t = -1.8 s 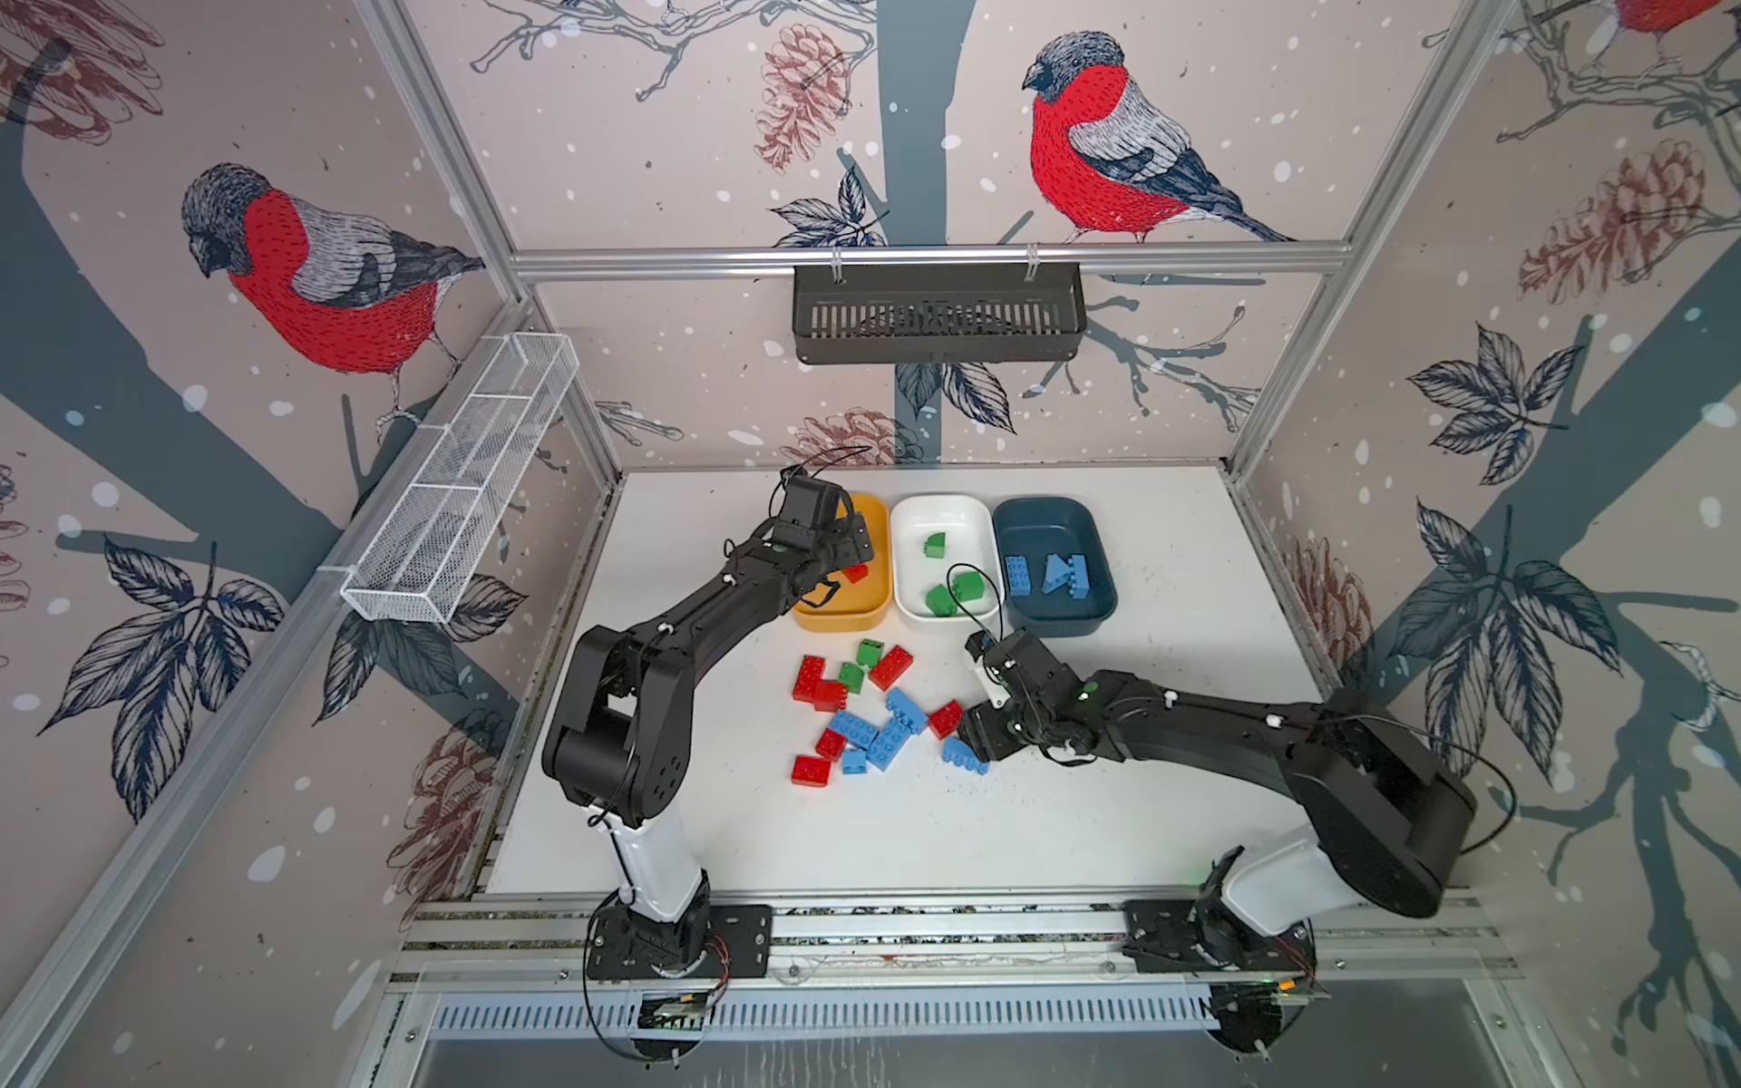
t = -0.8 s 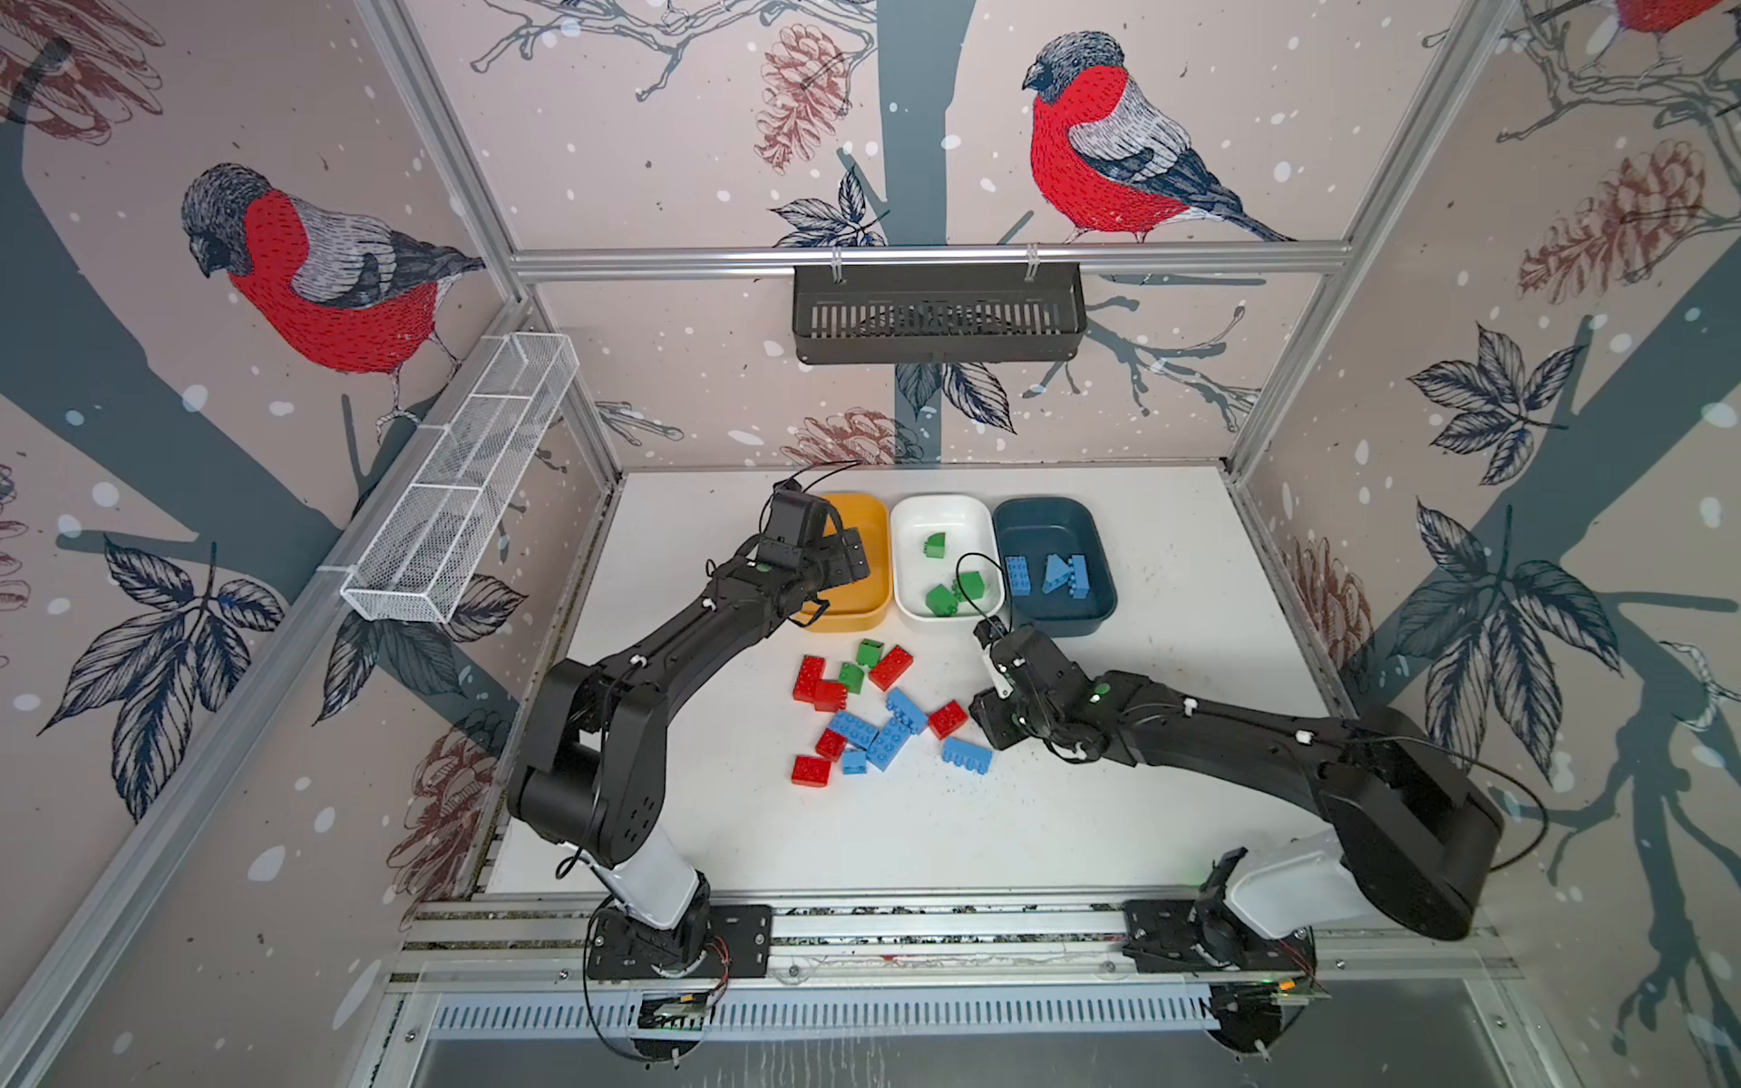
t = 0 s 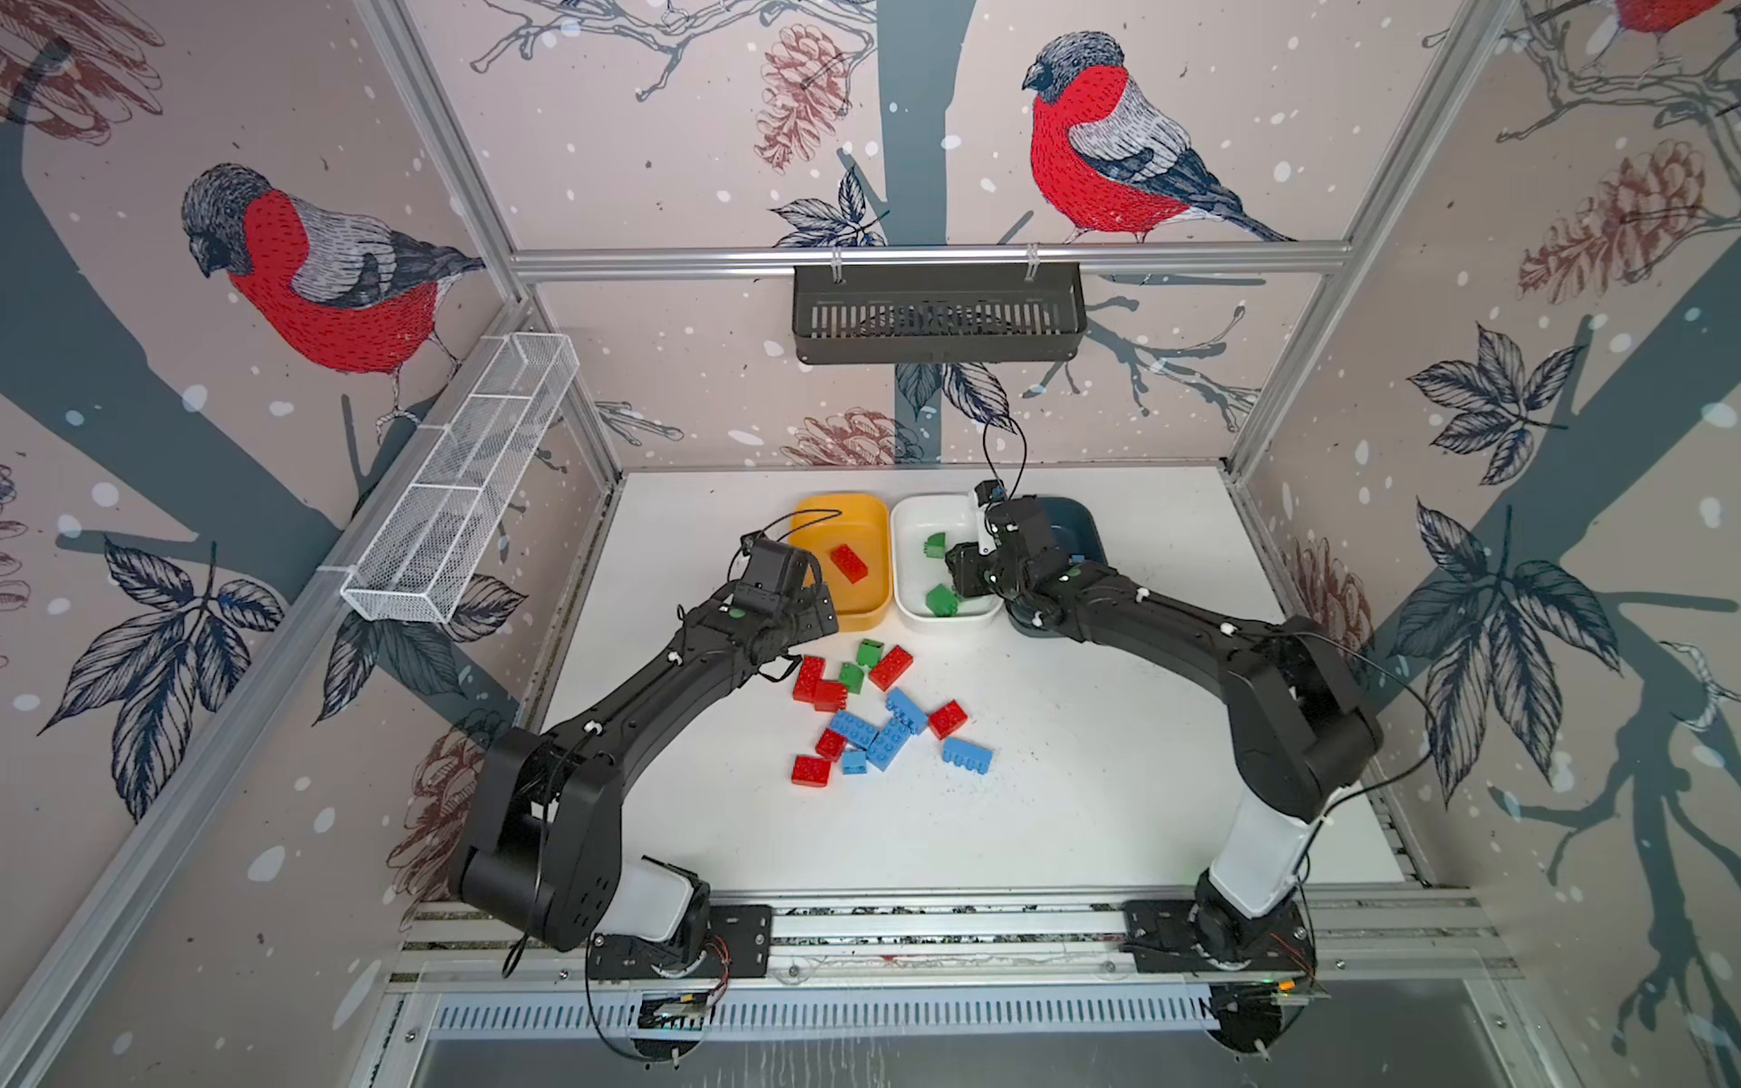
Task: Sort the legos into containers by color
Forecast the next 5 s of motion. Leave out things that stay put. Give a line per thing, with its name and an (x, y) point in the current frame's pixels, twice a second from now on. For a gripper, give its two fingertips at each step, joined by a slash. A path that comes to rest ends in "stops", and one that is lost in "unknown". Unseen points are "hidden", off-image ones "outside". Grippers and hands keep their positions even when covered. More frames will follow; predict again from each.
green lego brick: (958, 568) (911, 547) stops
short red lego brick: (830, 696) (830, 696) (830, 696) (830, 696) hidden hidden hidden hidden hidden hidden (857, 522)
left gripper: (827, 590)/(835, 631) (822, 634)/(832, 672) (824, 670)/(835, 708) (827, 703)/(833, 743) (846, 684)/(847, 717) (851, 676)/(851, 705) (857, 655)/(857, 684) (858, 599)/(860, 629) (861, 552)/(863, 580) (877, 520)/(879, 550) (886, 520)/(888, 559)
right gripper: (947, 558)/(960, 593) (941, 539)/(947, 579) (944, 642)/(961, 685) (953, 651)/(970, 697) (960, 645)/(974, 694) (966, 653)/(978, 701) (961, 690)/(977, 735) (947, 740)/(971, 778) (937, 764)/(966, 800) (950, 764)/(977, 800) (954, 759)/(979, 797)

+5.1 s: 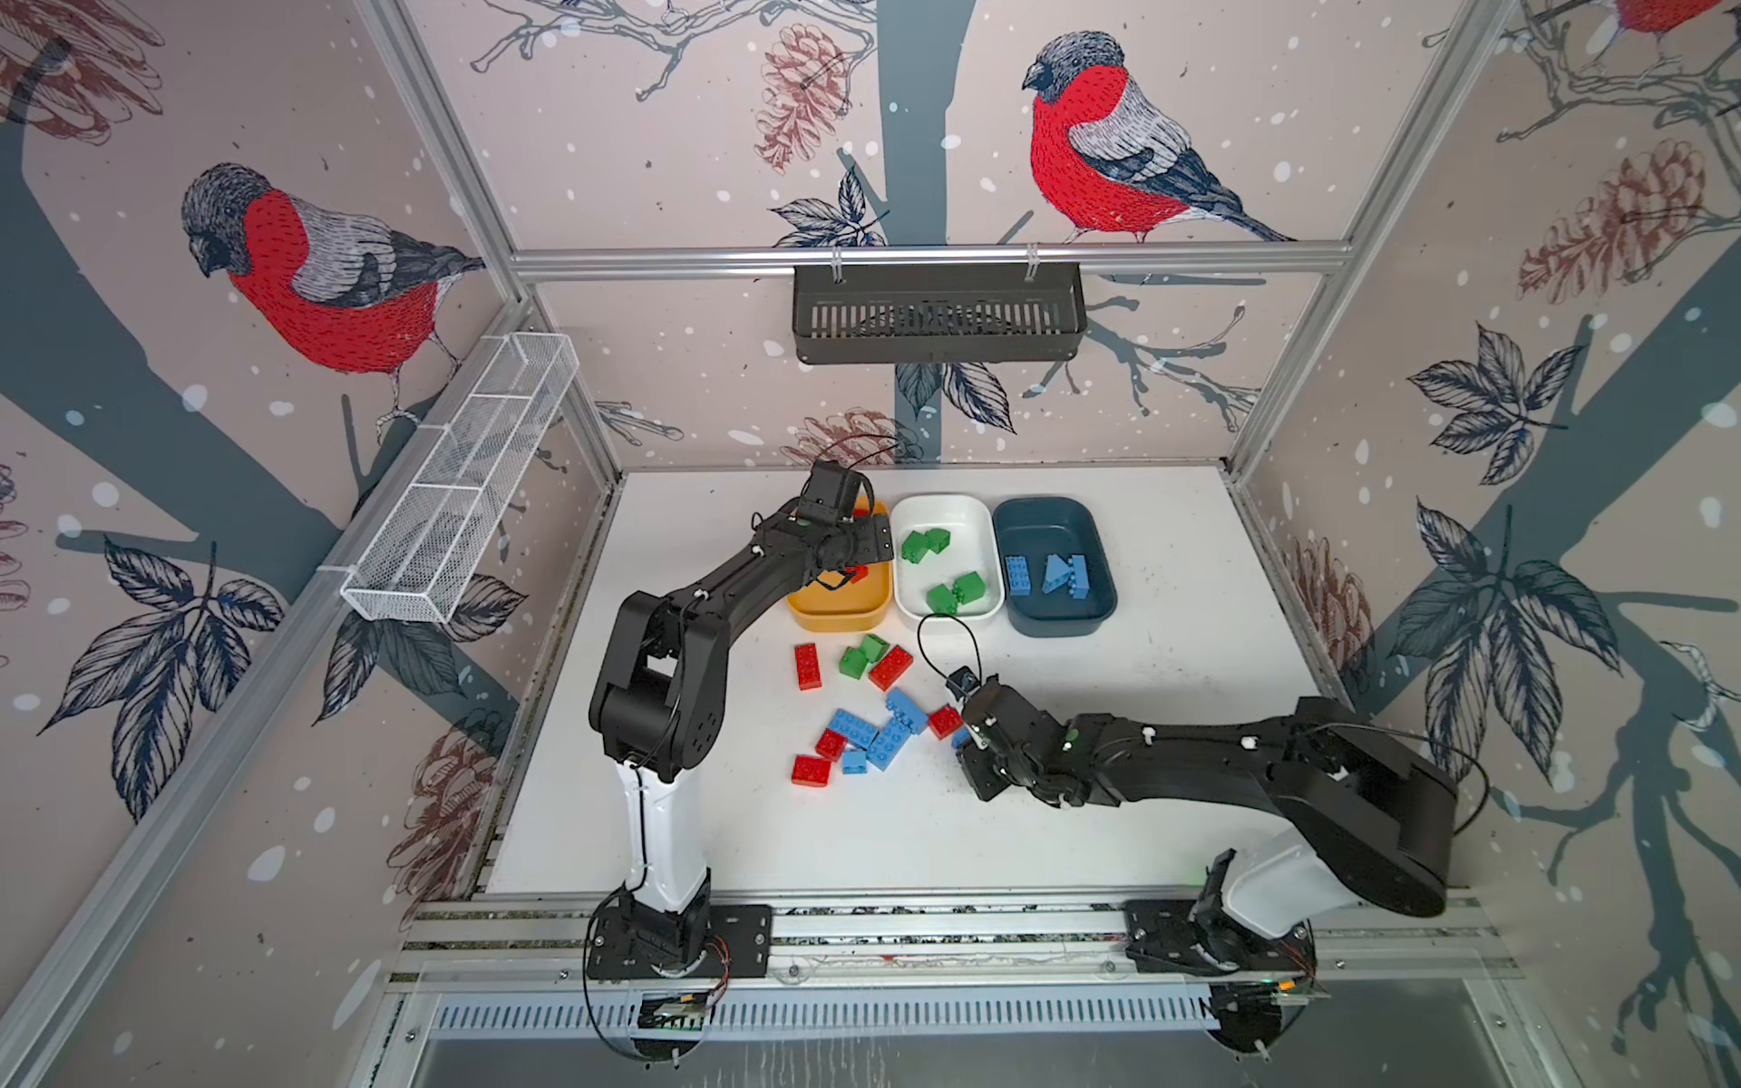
narrow blue lego brick: (971, 745) (998, 721) (1055, 634) hidden (1055, 555) stops
blue lego brick: (906, 707) (906, 707) (906, 707) (906, 707) (906, 707) hidden hidden hidden hidden hidden (1042, 612)
left gripper: (887, 520)/(889, 560) (884, 525)/(887, 566) (879, 536)/(884, 577) (870, 547)/(879, 590) (868, 558)/(876, 601) (860, 563)/(870, 606) (853, 568)/(863, 610) (846, 574)/(857, 615) (848, 583)/(858, 624) (854, 605)/(862, 646) (899, 624)/(900, 672)
right gripper: (955, 759)/(979, 797) (987, 734)/(1004, 775) (1039, 645)/(1045, 688) (1064, 563)/(1061, 601) (1031, 530)/(1031, 571) (983, 587)/(991, 626) (935, 643)/(951, 680) (887, 699)/(911, 734) (892, 702)/(913, 736) (918, 697)/(937, 732) (1011, 627)/(1017, 662)

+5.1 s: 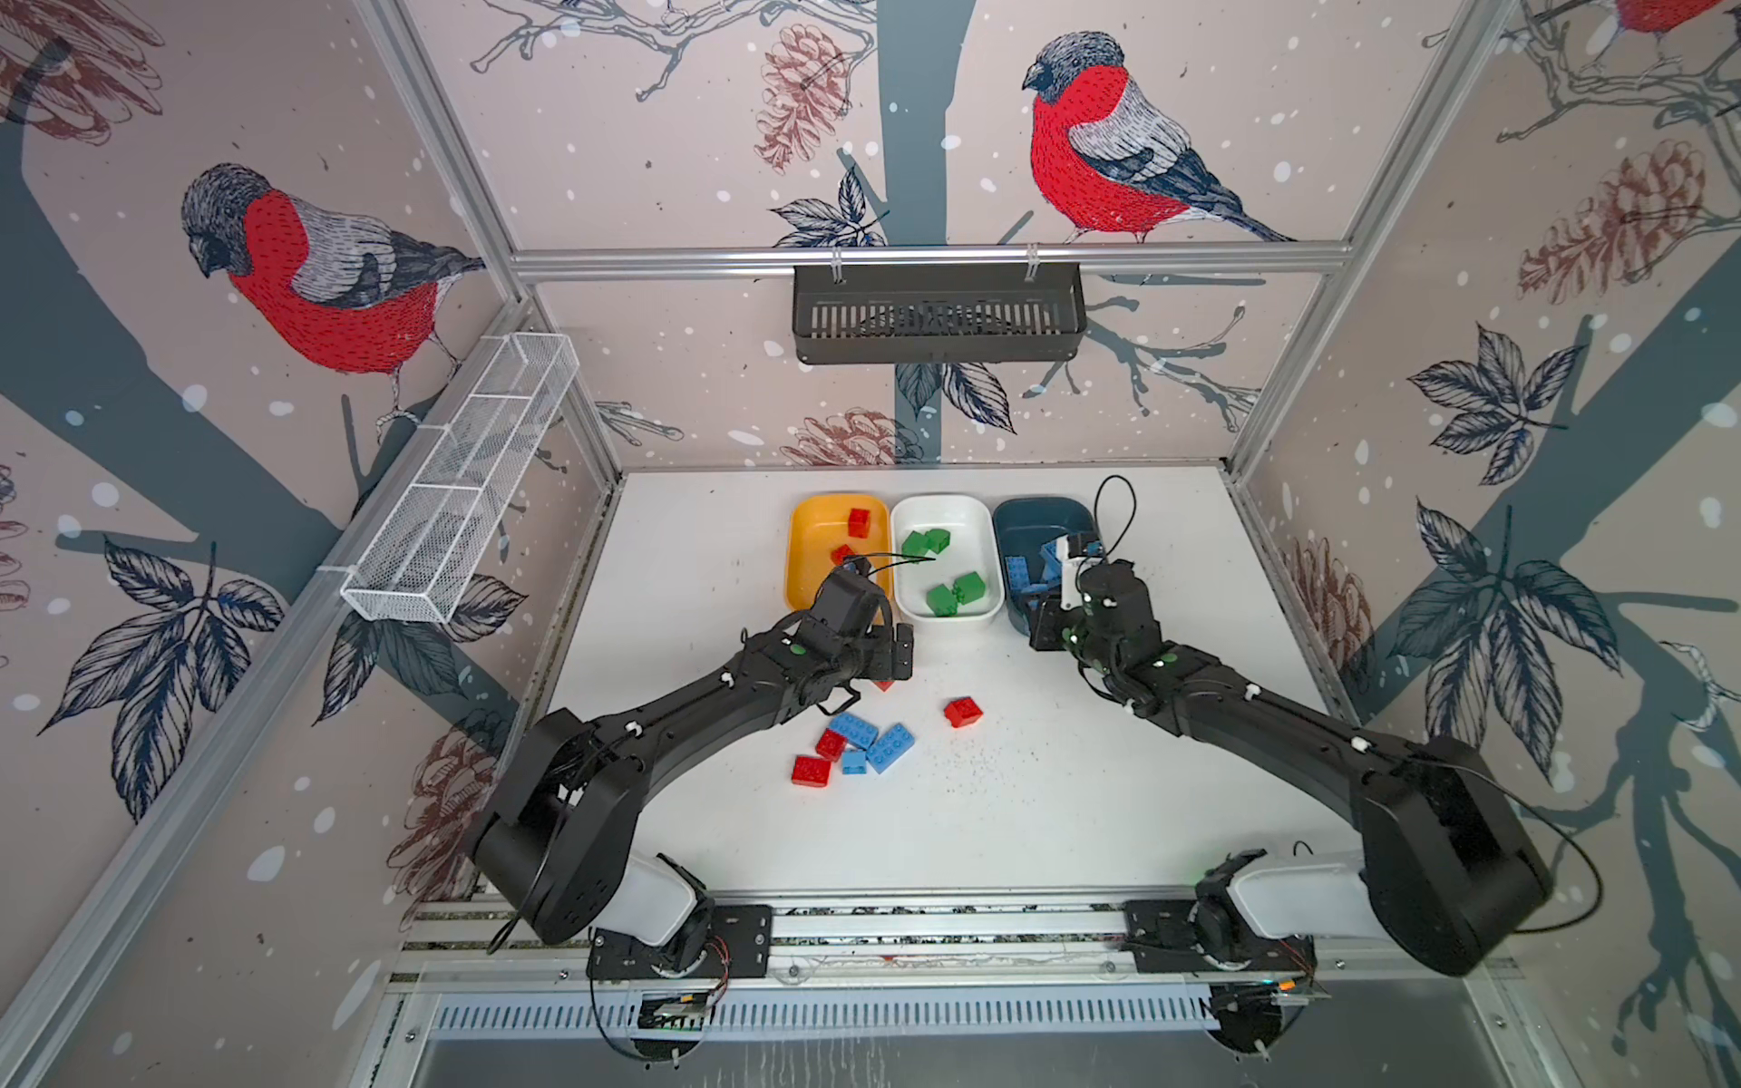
blue lego brick: (1042, 612) (1053, 577) (1031, 596) (1031, 596) (1031, 596) (1031, 596) hidden hidden hidden hidden hidden
long red lego brick: (889, 666) hidden hidden hidden hidden hidden hidden hidden hidden (813, 544) (813, 544)
left gripper: (909, 628)/(909, 677) (925, 639)/(917, 688) (928, 647)/(914, 694) (928, 656)/(912, 695) (927, 665)/(913, 697) (917, 645)/(905, 677) (879, 577)/(873, 607) (865, 528)/(860, 558) (873, 525)/(870, 566) (902, 574)/(899, 618) (906, 613)/(902, 656)
right gripper: (1031, 612)/(1034, 647) (1053, 560)/(1053, 596) (1039, 547)/(1042, 590) (1061, 555)/(1055, 596) (1058, 557)/(1053, 598) (1037, 565)/(1037, 612) (987, 577)/(998, 626) stops

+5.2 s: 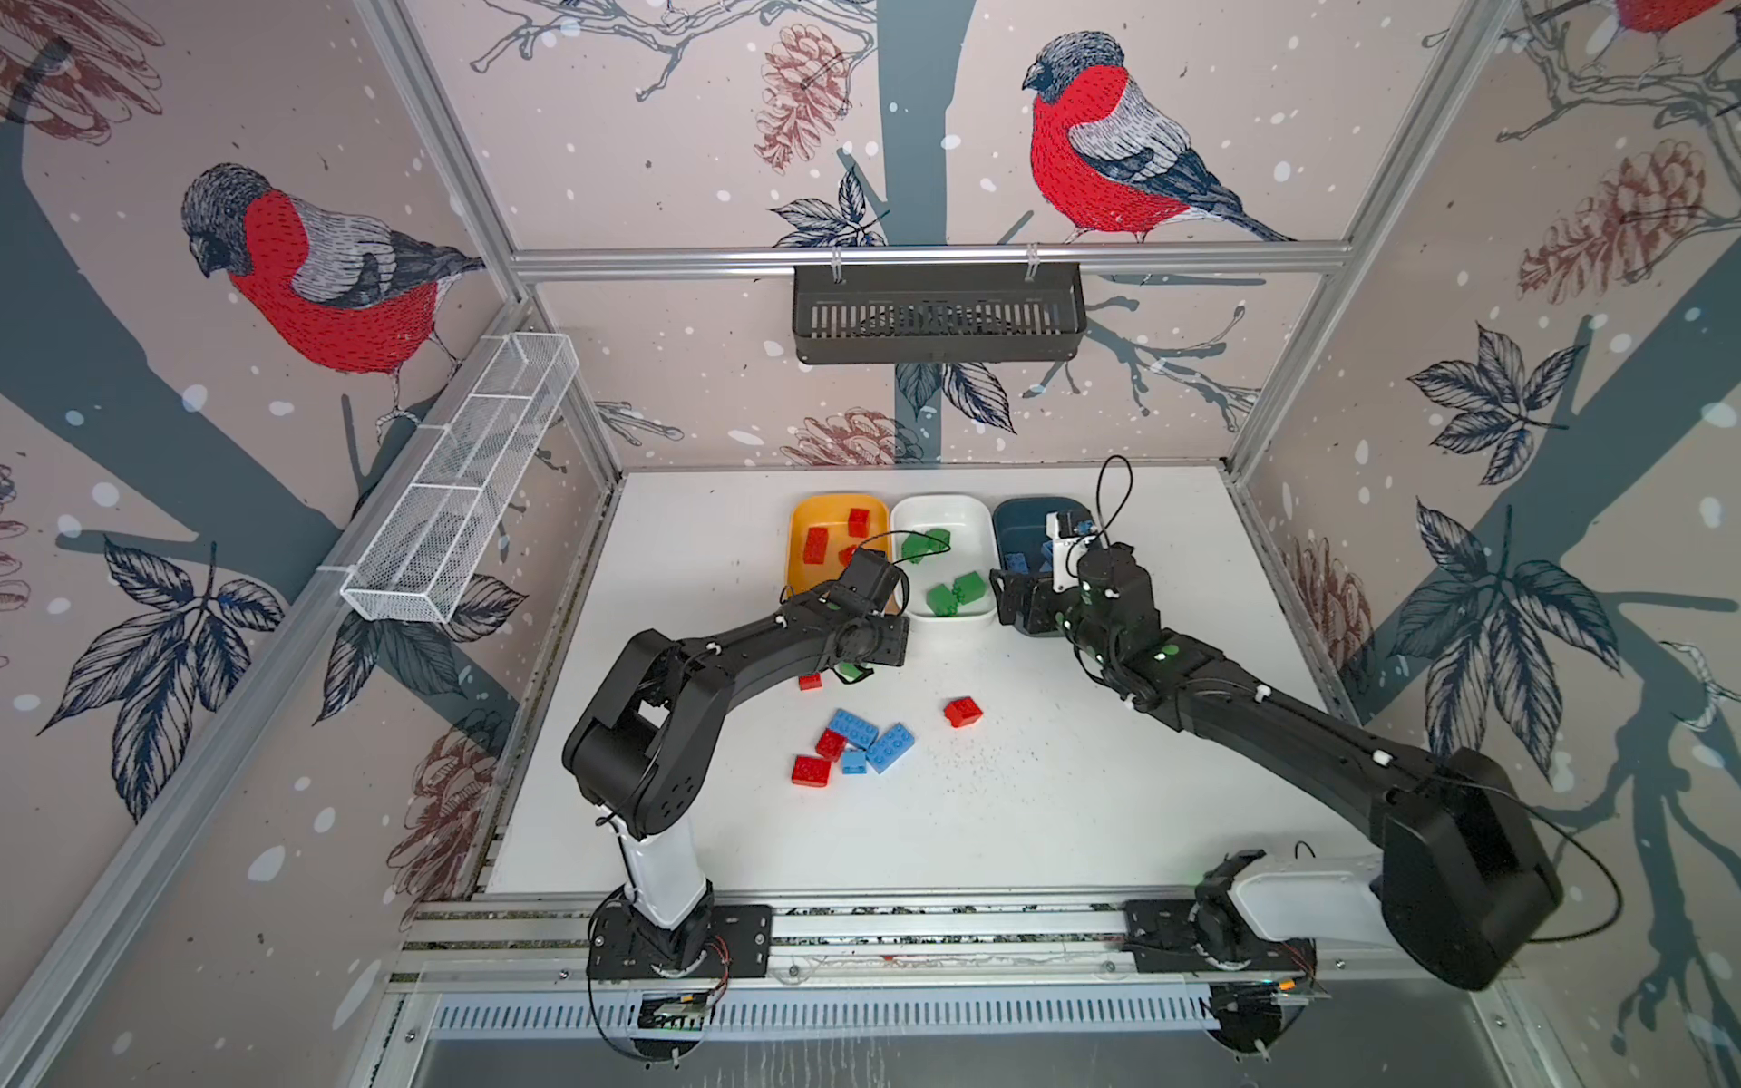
left gripper: (906, 623)/(900, 664) (912, 635)/(904, 670) (918, 650)/(910, 678) (921, 639)/(913, 666) (953, 595)/(943, 622) (974, 560)/(965, 590) (954, 550)/(949, 589) (893, 557)/(898, 600) (857, 562)/(868, 603) stops
right gripper: (990, 574)/(1001, 623) (993, 574)/(1001, 623) (988, 576)/(999, 625) (988, 586)/(1002, 635) (996, 597)/(1008, 646) (1000, 619)/(1013, 667) (975, 666)/(996, 711) (913, 726)/(945, 766) (875, 765)/(910, 798) (876, 762)/(907, 794) (899, 750)/(928, 784)

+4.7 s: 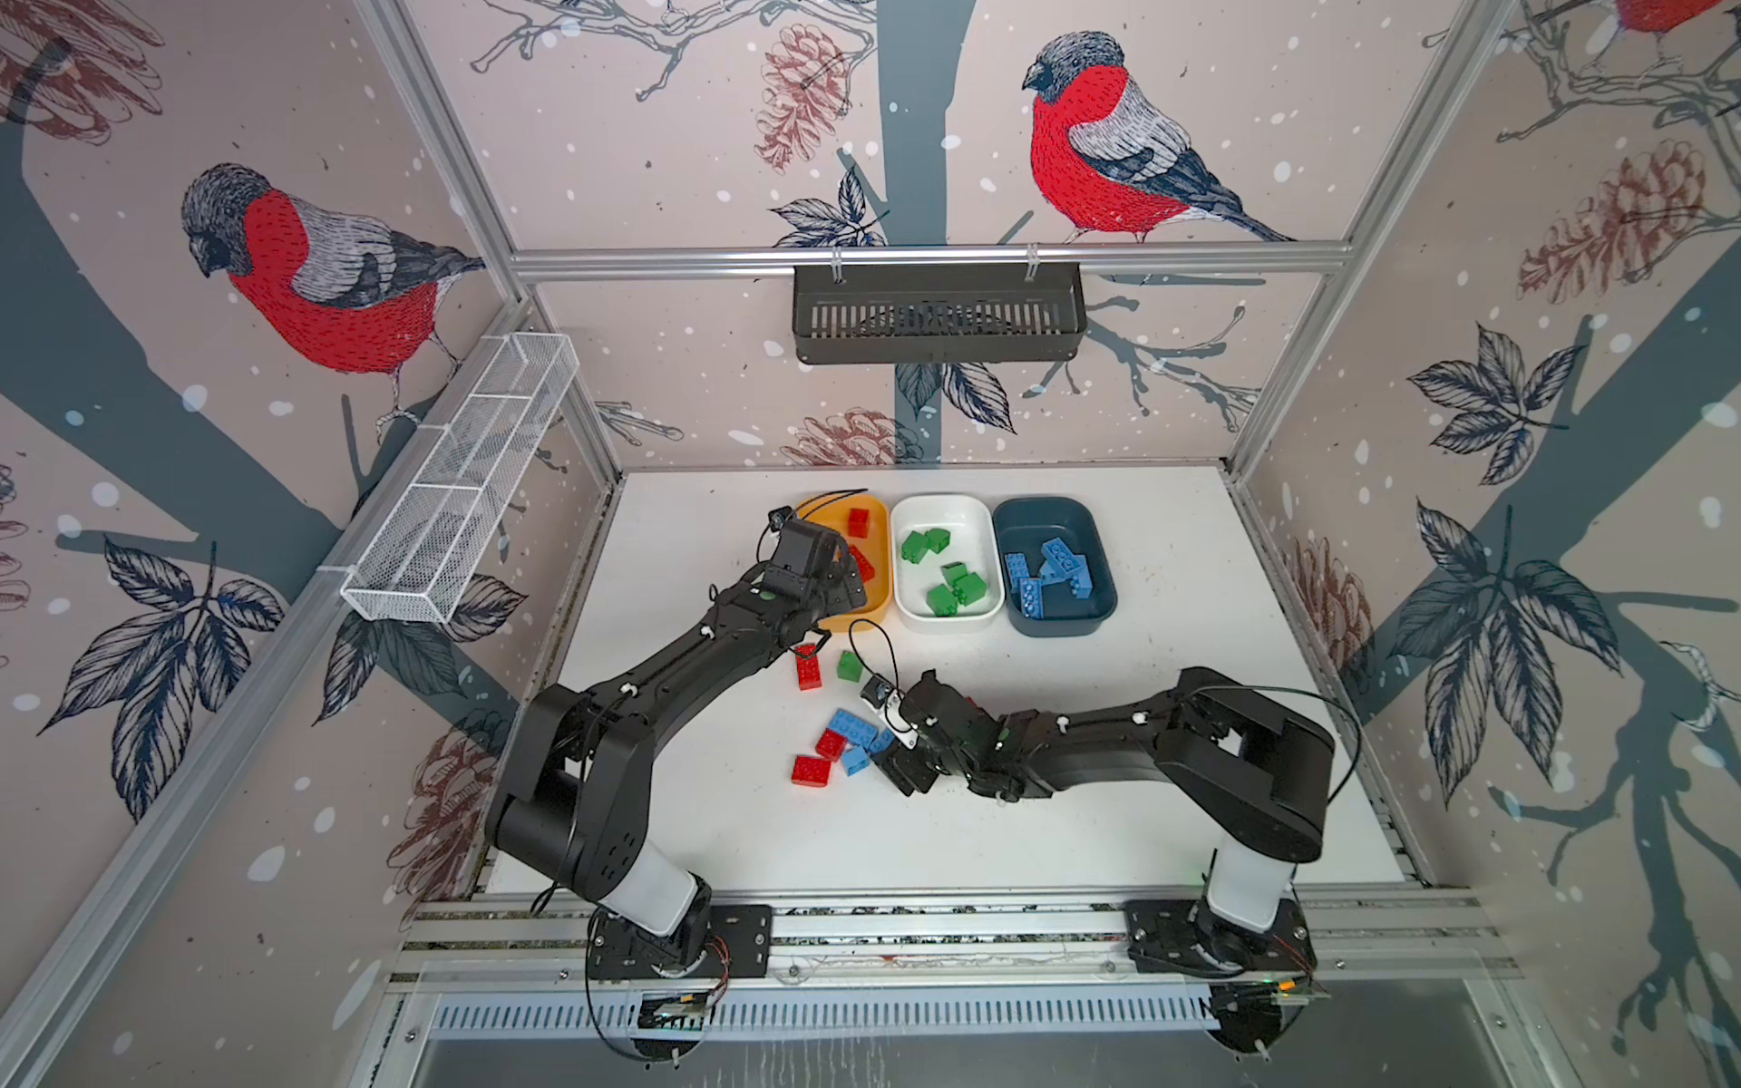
short red lego brick: hidden hidden hidden (963, 710) hidden hidden (960, 696) (906, 633) (849, 571) hidden hidden
blue lego brick: (887, 740) (920, 726) (1005, 656) (1064, 601) hidden (1069, 601) (1069, 601) (1069, 601) hidden hidden hidden
left gripper: (854, 563)/(865, 604) (860, 566)/(871, 607) (916, 605)/(913, 647) (969, 658)/(948, 704) (987, 711)/(960, 751) (986, 714)/(959, 749) (974, 701)/(946, 737) (912, 645)/(894, 682) (858, 574)/(852, 614) (854, 530)/(858, 564) (850, 545)/(858, 584)
right gripper: (876, 759)/(906, 792) (911, 745)/(939, 780) (995, 670)/(1012, 706) (1049, 601)/(1056, 636) (1048, 566)/(1047, 602) (1067, 566)/(1064, 610) (1073, 570)/(1071, 614) (1053, 569)/(1050, 613) (1043, 566)/(1041, 609) (1045, 571)/(1046, 613) (1015, 590)/(1024, 636)

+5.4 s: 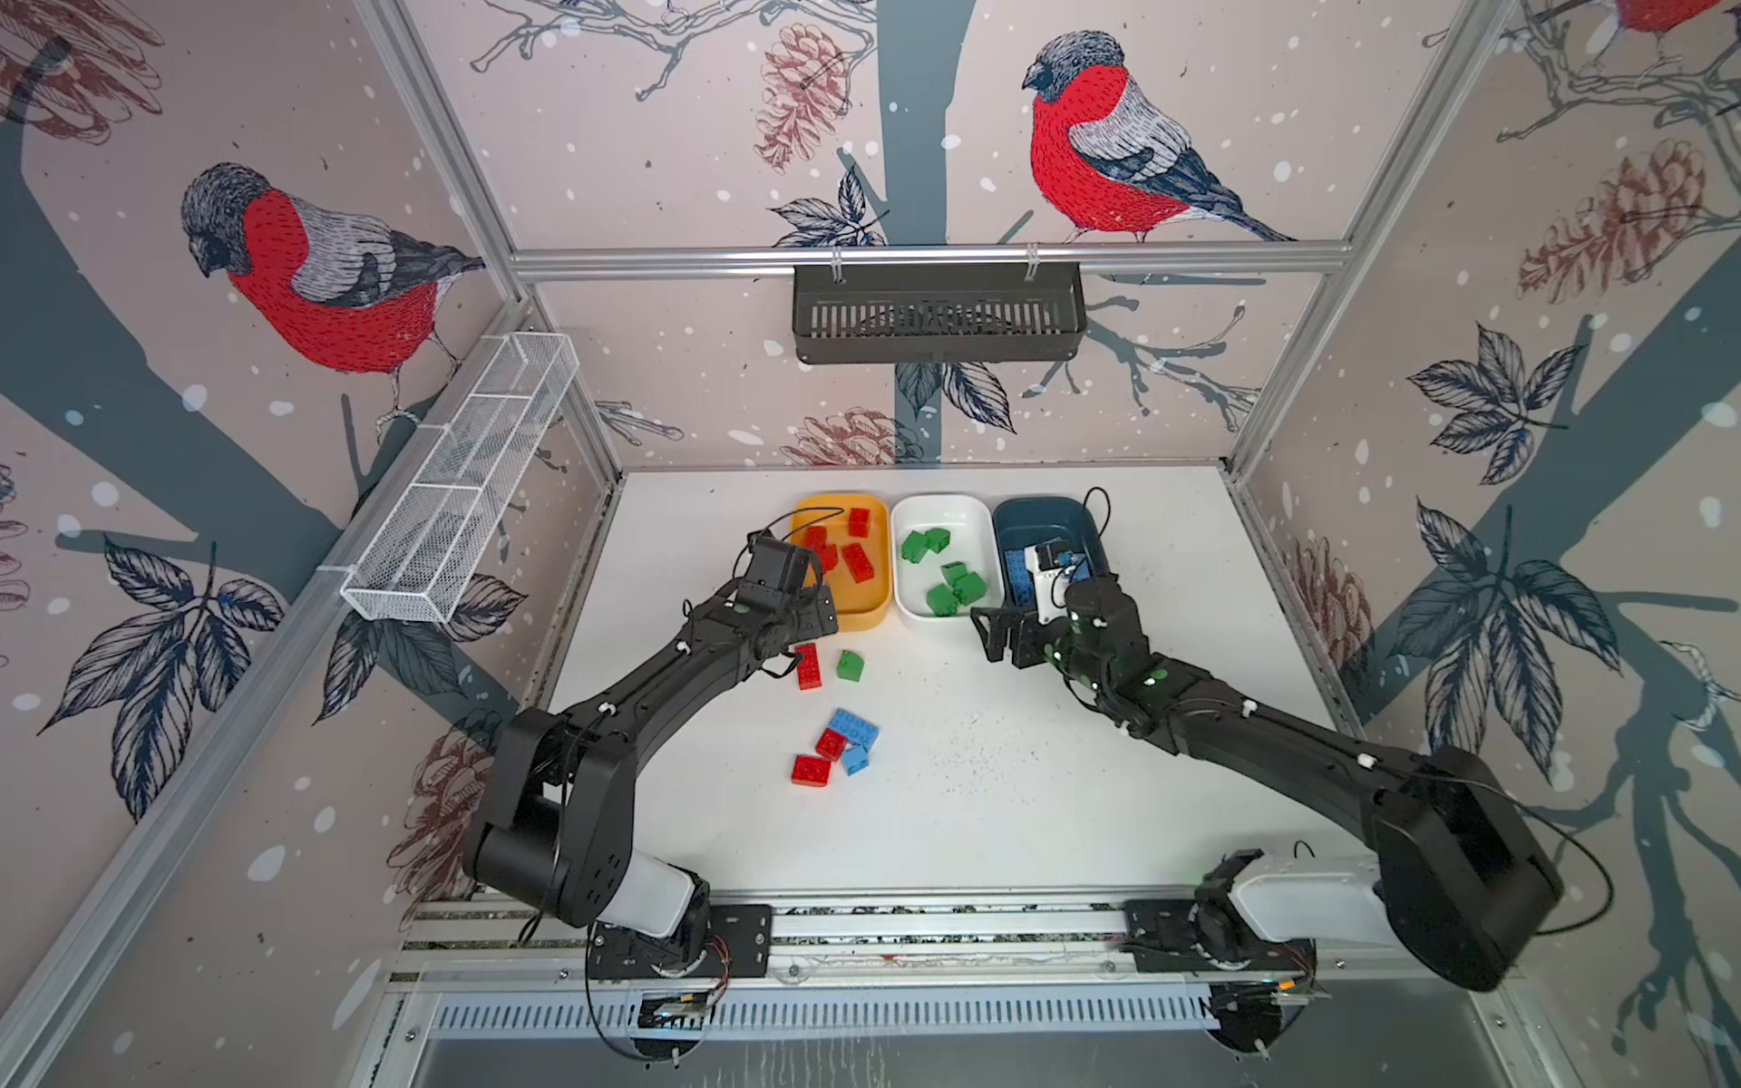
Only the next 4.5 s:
long red lego brick: (808, 664) hidden hidden hidden hidden hidden (843, 585) stops
left gripper: (830, 590)/(838, 631) (828, 629)/(831, 670) (835, 650)/(835, 680) (827, 639)/(827, 669) (841, 575)/(843, 602) (857, 555)/(857, 585) (846, 536)/(852, 577) (794, 560)/(811, 601) (784, 588)/(801, 626) (797, 593)/(811, 634)
right gripper: (971, 612)/(987, 661) (952, 618)/(970, 665) (939, 626)/(960, 675) (930, 634)/(954, 683) (913, 645)/(939, 692) (892, 658)/(922, 707) (868, 683)/(906, 721) (841, 691)/(876, 718) (839, 677)/(866, 699) (860, 672)/(884, 694)

